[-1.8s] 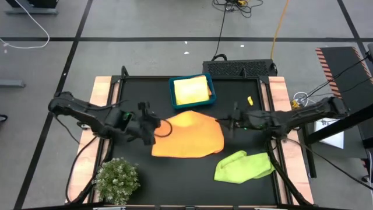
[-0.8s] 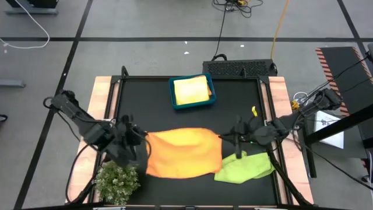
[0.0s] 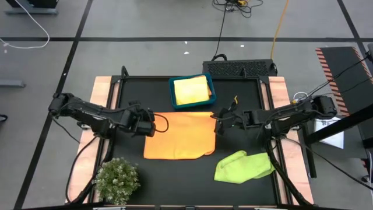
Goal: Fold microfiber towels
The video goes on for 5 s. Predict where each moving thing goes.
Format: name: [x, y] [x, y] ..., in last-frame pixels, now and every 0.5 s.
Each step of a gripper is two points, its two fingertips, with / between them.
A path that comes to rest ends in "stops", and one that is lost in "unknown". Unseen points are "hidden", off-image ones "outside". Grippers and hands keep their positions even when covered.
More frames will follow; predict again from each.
orange microfiber towel: [180, 135] [185, 132] [186, 137] [186, 140] [187, 142] [187, 144] stops
left gripper: [154, 114]/[154, 116] [159, 112]/[159, 114] [158, 125]/[158, 126] [157, 133]/[157, 136] [155, 139]/[155, 144] [153, 146]/[152, 152] [158, 146]/[157, 153] [167, 142]/[166, 149] [175, 138]/[175, 145] [178, 137]/[178, 144] [182, 135]/[182, 142]
right gripper: [210, 116]/[210, 117] [214, 109]/[214, 110] [215, 124]/[215, 126] [216, 134]/[217, 137] [219, 140]/[220, 144] [221, 146]/[223, 152] [222, 144]/[223, 150] [221, 138]/[221, 143] [220, 131]/[219, 136] [219, 131]/[218, 136] [215, 131]/[214, 134]

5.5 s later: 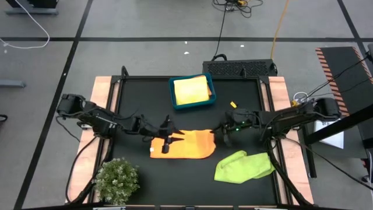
orange microfiber towel: [183, 144] [181, 144] [181, 144] [181, 144] [181, 144] [181, 144] [181, 144] [180, 142] [180, 139] [180, 138] [183, 136]
left gripper: [185, 134]/[185, 139] [201, 126]/[201, 136] [208, 128]/[207, 135] [206, 129]/[205, 137] [206, 130]/[204, 137] [206, 131]/[205, 136] [203, 132]/[203, 134] [198, 129]/[197, 131] [192, 126]/[192, 128] [189, 124]/[188, 126] [184, 121]/[184, 122]
right gripper: [210, 131]/[210, 133] [205, 133]/[205, 135] [204, 133]/[204, 135] [204, 133]/[204, 135] [204, 133]/[204, 135] [204, 133]/[204, 135] [204, 132]/[204, 135] [201, 131]/[202, 136] [199, 130]/[200, 137] [198, 131]/[200, 139] [198, 135]/[201, 144]

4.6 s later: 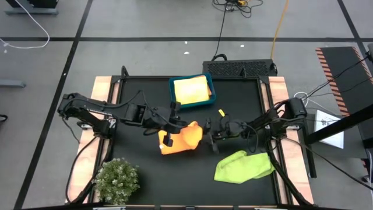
orange microfiber towel: [181, 138] [183, 135] [180, 132] [181, 131] [182, 130] [184, 129] [180, 140] [176, 150] [173, 154] [171, 154] [170, 154]
left gripper: [189, 124]/[188, 126] [183, 120]/[182, 121] [181, 119]/[181, 121] [181, 119]/[180, 121] [180, 119]/[180, 121] [177, 119]/[177, 121] [173, 129]/[173, 130] [171, 138]/[171, 140] [171, 143]/[170, 145] [170, 142]/[170, 144] [168, 141]/[168, 142]
right gripper: [198, 132]/[200, 141] [198, 135]/[202, 145] [196, 134]/[198, 142] [196, 129]/[197, 137] [198, 125]/[197, 131] [204, 124]/[204, 126] [208, 132]/[208, 134] [206, 135]/[207, 140] [195, 128]/[198, 141] [177, 132]/[183, 144] [179, 137]/[186, 149]

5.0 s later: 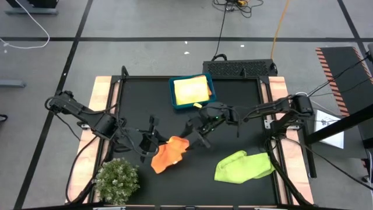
orange microfiber towel: [170, 154] [169, 153] [170, 152] [170, 152] [174, 152] [184, 152] [183, 154] [183, 151] [185, 143] [188, 141] [184, 158]
left gripper: [168, 141]/[168, 142] [168, 140]/[168, 142] [170, 136]/[169, 138] [169, 135]/[169, 137] [170, 136]/[170, 138] [173, 140]/[172, 141] [176, 142]/[175, 144] [177, 131]/[177, 133] [181, 117]/[181, 119] [176, 124]/[176, 126] [170, 143]/[170, 145]
right gripper: [179, 137]/[186, 149] [177, 135]/[182, 146] [178, 134]/[182, 147] [183, 138]/[184, 146] [191, 140]/[190, 145] [202, 141]/[200, 144] [204, 143]/[202, 146] [203, 132]/[201, 134] [203, 121]/[201, 123] [205, 131]/[202, 133] [207, 146]/[204, 149]

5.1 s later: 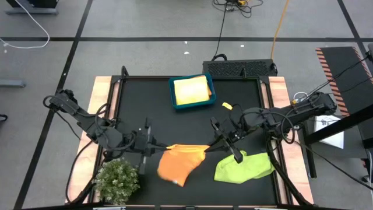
orange microfiber towel: [182, 163] [181, 154] [181, 142] [182, 141] [183, 141] [180, 145] [180, 145] [179, 146] [179, 147] stops
left gripper: [170, 147]/[169, 149] [176, 132]/[176, 134] [178, 114]/[178, 116] [179, 116]/[179, 117] [179, 118]/[179, 119] [173, 134]/[173, 135] [170, 141]/[170, 142] [170, 143]/[169, 145] [169, 143]/[168, 146] [169, 138]/[168, 145] [170, 131]/[170, 138]
right gripper: [207, 149]/[205, 151] [205, 136]/[203, 138] [205, 118]/[203, 120] [202, 123]/[201, 125] [199, 129]/[198, 131] [194, 143]/[192, 145] [192, 146]/[191, 148] [190, 153]/[189, 155] [191, 152]/[190, 156] [191, 150]/[189, 158] [188, 137]/[187, 144]

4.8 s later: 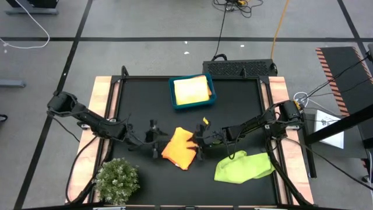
orange microfiber towel: [181, 148] [181, 148] [181, 148] [181, 148] [181, 148] [181, 148] [181, 148] [181, 145] [182, 139] [182, 131] [182, 130]
left gripper: [169, 134]/[170, 141] [171, 126]/[171, 133] [173, 118]/[174, 125] [175, 114]/[175, 120] [175, 120]/[174, 126] [176, 122]/[176, 130] [177, 122]/[177, 131] [176, 122]/[176, 131] [175, 118]/[176, 126] [173, 118]/[174, 127] [172, 121]/[174, 131]
right gripper: [187, 141]/[186, 148] [189, 131]/[188, 139] [190, 125]/[190, 132] [191, 123]/[192, 130] [193, 125]/[193, 131] [188, 126]/[187, 133] [183, 128]/[182, 136] [182, 127]/[179, 132] [183, 123]/[180, 126] [185, 120]/[182, 121] [184, 119]/[182, 121]

